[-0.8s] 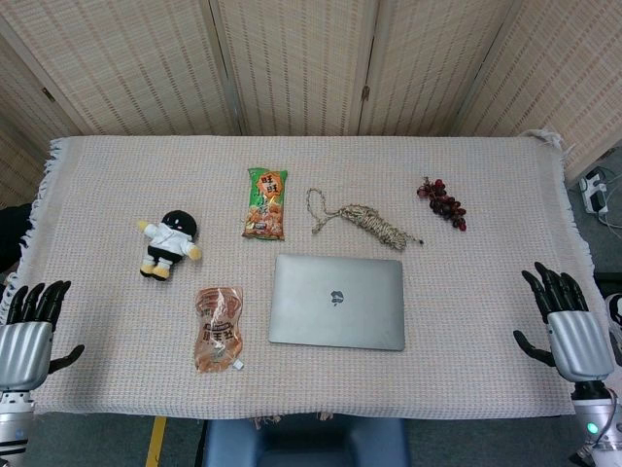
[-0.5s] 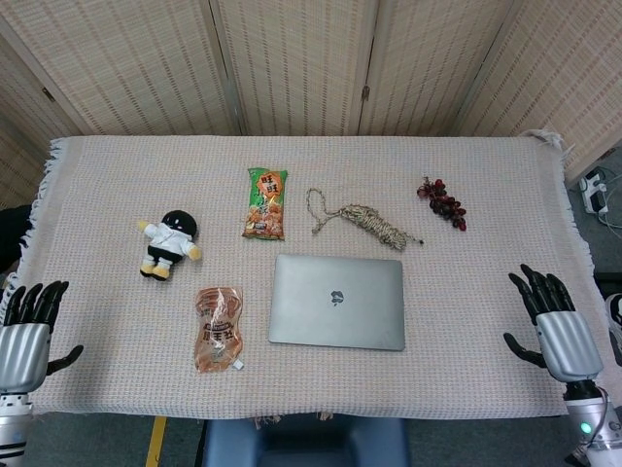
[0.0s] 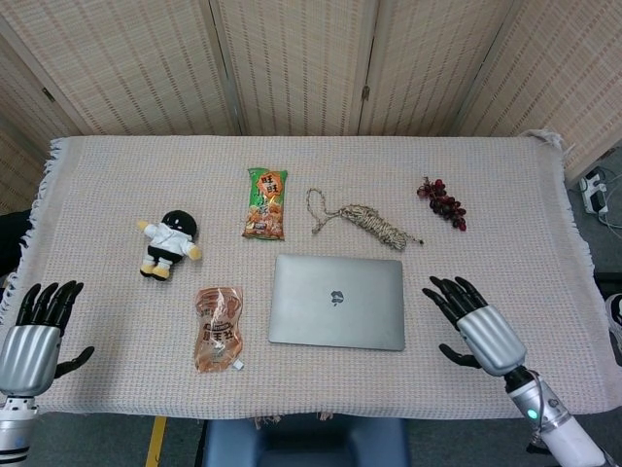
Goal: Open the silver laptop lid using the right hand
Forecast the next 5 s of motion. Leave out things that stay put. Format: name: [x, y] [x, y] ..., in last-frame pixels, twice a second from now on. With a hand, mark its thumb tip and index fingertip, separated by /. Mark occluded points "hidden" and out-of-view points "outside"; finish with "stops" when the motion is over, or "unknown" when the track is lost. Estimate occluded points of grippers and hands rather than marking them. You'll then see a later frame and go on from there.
silver laptop: [337, 302] [337, 302] [337, 302] [337, 302] [337, 298] [336, 291] [335, 285] [333, 277] [335, 274] stops
green and orange snack bag: [265, 204] [265, 204] [265, 204] [265, 204] [265, 204] [265, 204] [265, 201] [264, 196] [264, 193] stops
left robot hand: [92, 348]/[82, 283] [97, 356]/[88, 292] [102, 357]/[94, 293] [102, 357]/[94, 293] [103, 356]/[94, 293] [105, 355]/[97, 292] [121, 357]/[121, 295] [184, 352]/[205, 312] [227, 342]/[252, 306] [252, 332]/[277, 301] [256, 328]/[280, 299]
right robot hand: [440, 345]/[423, 290] [362, 353]/[332, 306] [332, 349]/[300, 307] [331, 349]/[300, 307] [330, 346]/[301, 303] [328, 335]/[301, 300] [325, 326]/[297, 297] [318, 309]/[292, 283] [320, 300]/[296, 270] [321, 296]/[298, 263] [328, 292]/[306, 258]

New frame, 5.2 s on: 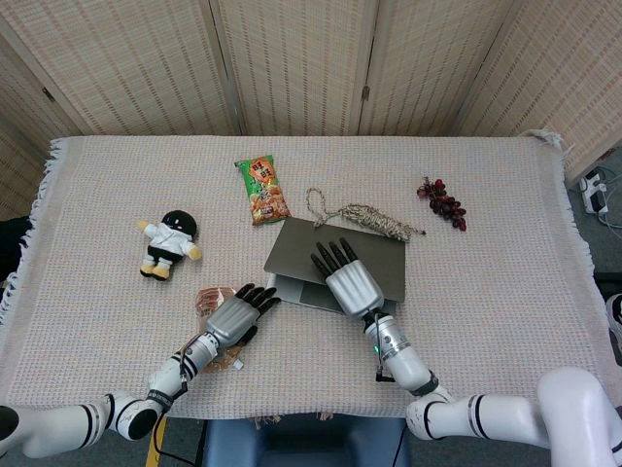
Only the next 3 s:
silver laptop: [335, 270] [338, 270] [337, 266] [338, 257] [340, 249] [340, 243] [340, 243]
left robot hand: [256, 328]/[280, 299] [255, 328]/[279, 299] [255, 328]/[278, 299] [255, 327]/[279, 299] [255, 326]/[278, 298] [253, 327]/[276, 298] [229, 312]/[250, 278]
right robot hand: [332, 290]/[311, 255] [355, 266]/[336, 229] [385, 241]/[369, 202] [399, 220]/[385, 179] [412, 205]/[401, 164] [419, 197]/[410, 155] [443, 212]/[430, 171]

